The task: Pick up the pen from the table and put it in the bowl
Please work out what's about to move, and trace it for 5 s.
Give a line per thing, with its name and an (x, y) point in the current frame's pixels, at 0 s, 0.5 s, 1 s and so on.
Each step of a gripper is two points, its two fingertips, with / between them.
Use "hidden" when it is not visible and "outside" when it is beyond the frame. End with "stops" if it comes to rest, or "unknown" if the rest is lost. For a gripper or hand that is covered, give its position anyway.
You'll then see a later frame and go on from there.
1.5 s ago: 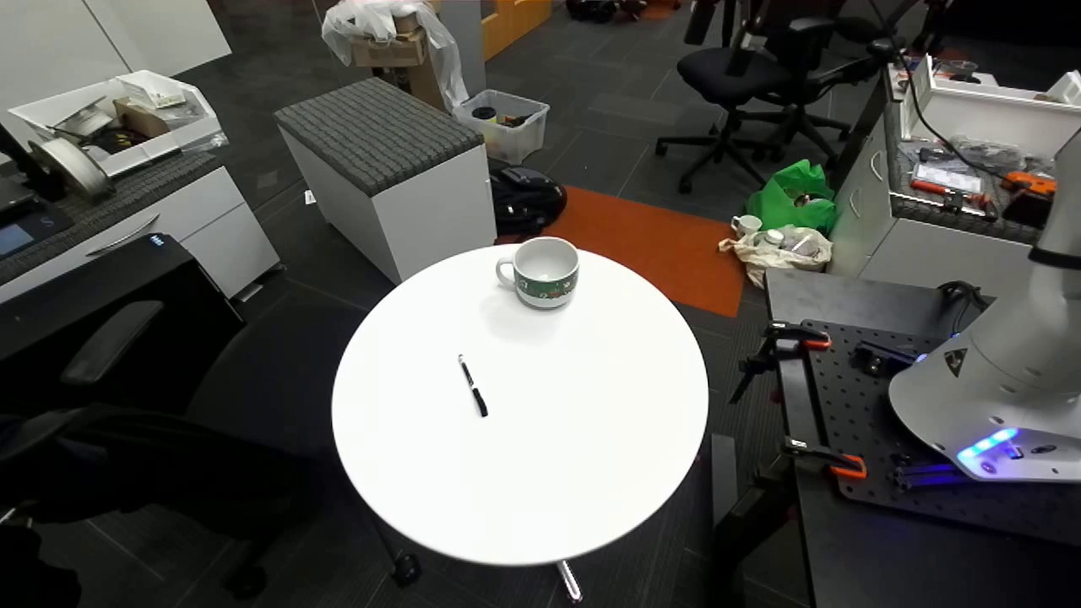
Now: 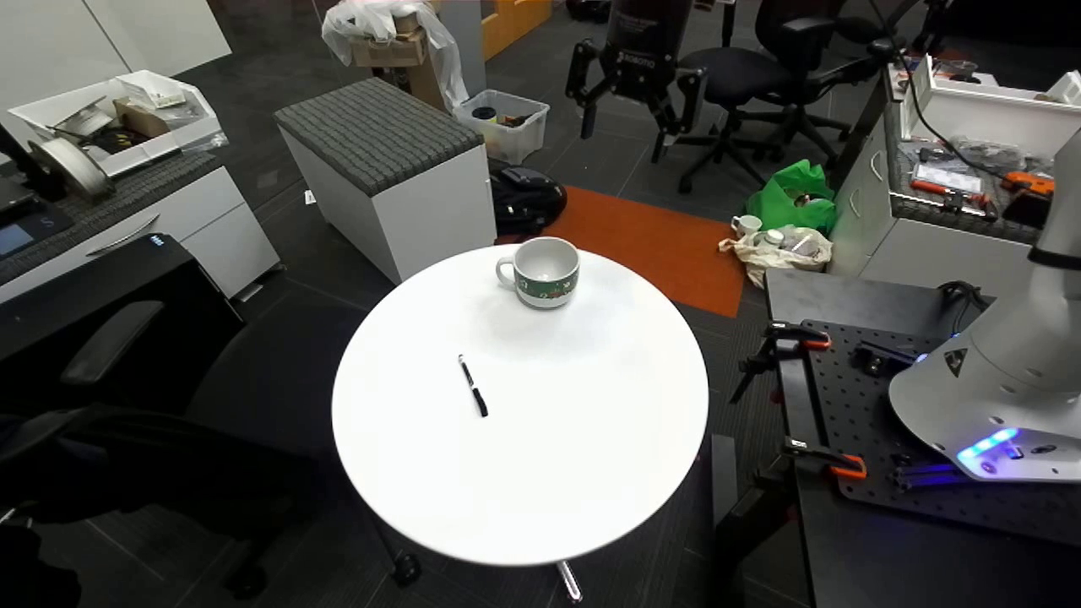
gripper: (587, 136)/(651, 159) (581, 149)/(647, 168) (582, 156)/(647, 170) (562, 180)/(626, 187) (522, 213)/(587, 216) (499, 246)/(564, 242) (487, 273)/(549, 264) (483, 292)/(540, 279) (484, 294)/(541, 281) (471, 306)/(528, 296) (466, 338)/(522, 327)

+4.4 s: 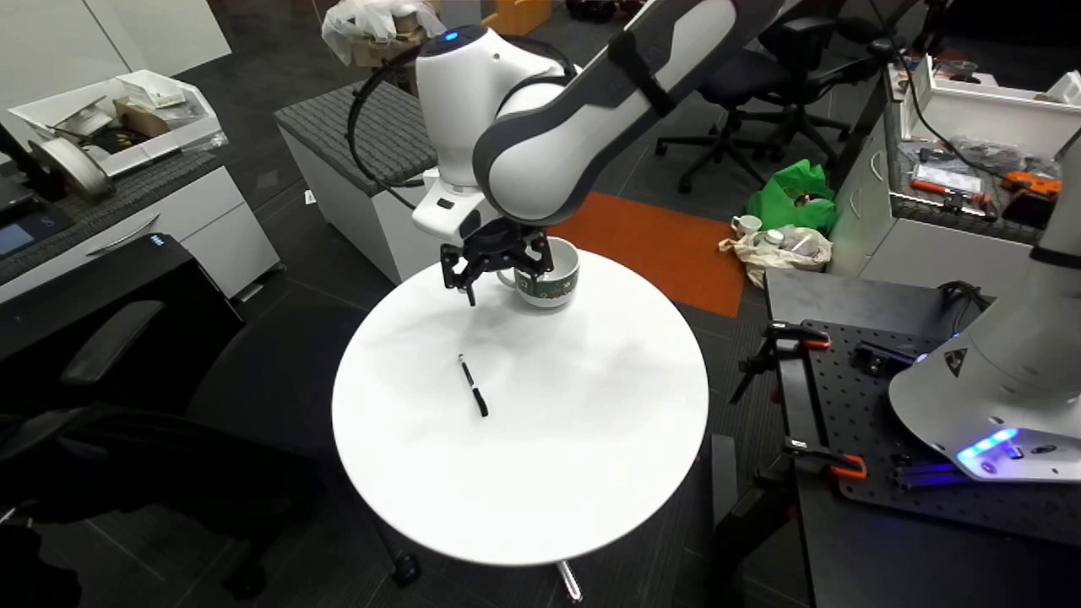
black and white pen: (473, 385) (473, 385) (473, 385) (473, 385) (473, 385) (473, 385) (473, 385) (466, 389) (452, 397) (443, 395) (435, 374)
gripper: (475, 300)/(531, 290) (466, 333)/(522, 322) (460, 347)/(516, 335) (446, 353)/(500, 340) (435, 361)/(488, 348) (432, 372)/(484, 357) (433, 378)/(485, 363) (439, 376)/(466, 368) (447, 373)/(453, 371) (439, 372)/(446, 370) (431, 346)/(439, 345)

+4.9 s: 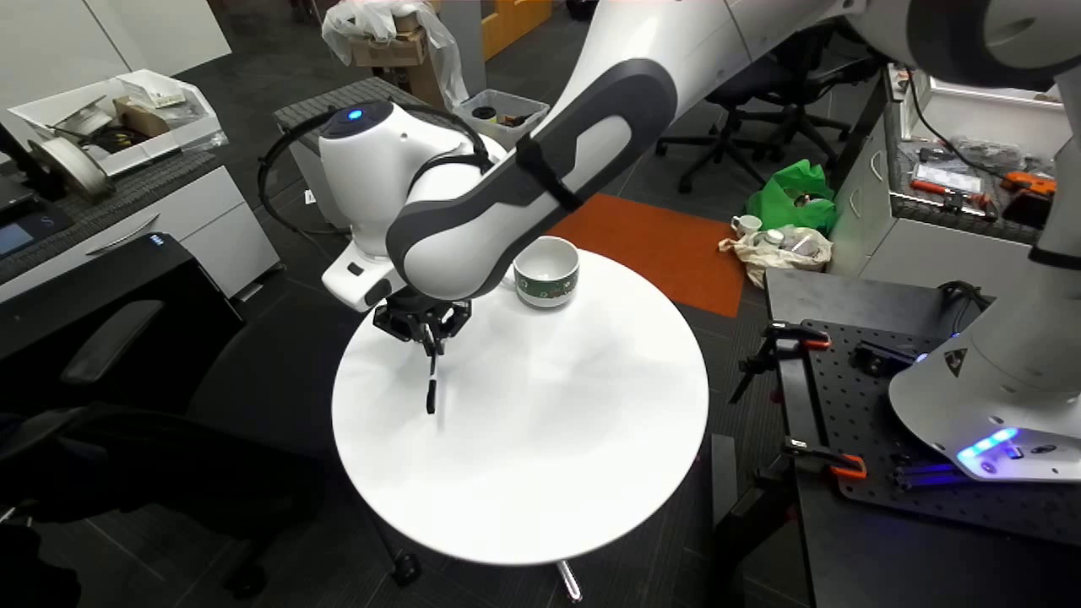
black and white pen: (432, 380) (454, 335) (475, 289) (496, 246) (521, 238) (546, 229) (578, 222) (589, 208) (576, 209) (559, 225) (554, 257)
gripper: (431, 351)/(439, 350) (442, 307)/(451, 307) (476, 251)/(484, 252) (504, 219)/(511, 221) (521, 201)/(528, 203) (558, 204)/(564, 206) (595, 196)/(601, 199) (604, 184)/(609, 187) (590, 185)/(596, 188) (574, 198)/(579, 201) (559, 212)/(572, 219)

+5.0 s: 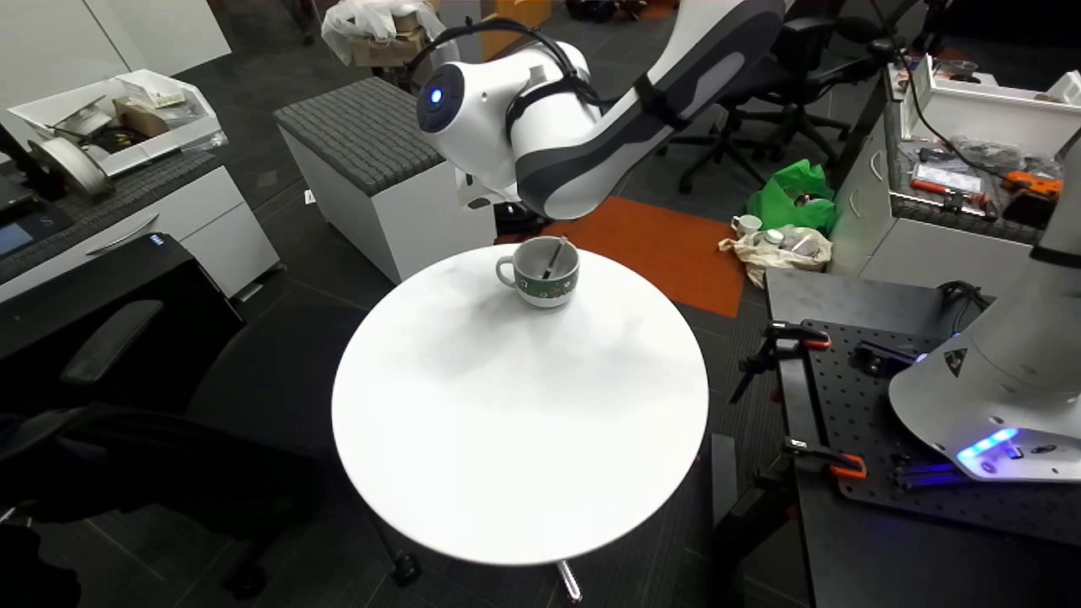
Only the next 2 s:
gripper: (559, 212)/(572, 219) (540, 203)/(576, 222) (519, 191)/(560, 214) (441, 188)/(487, 221) (416, 201)/(465, 237)

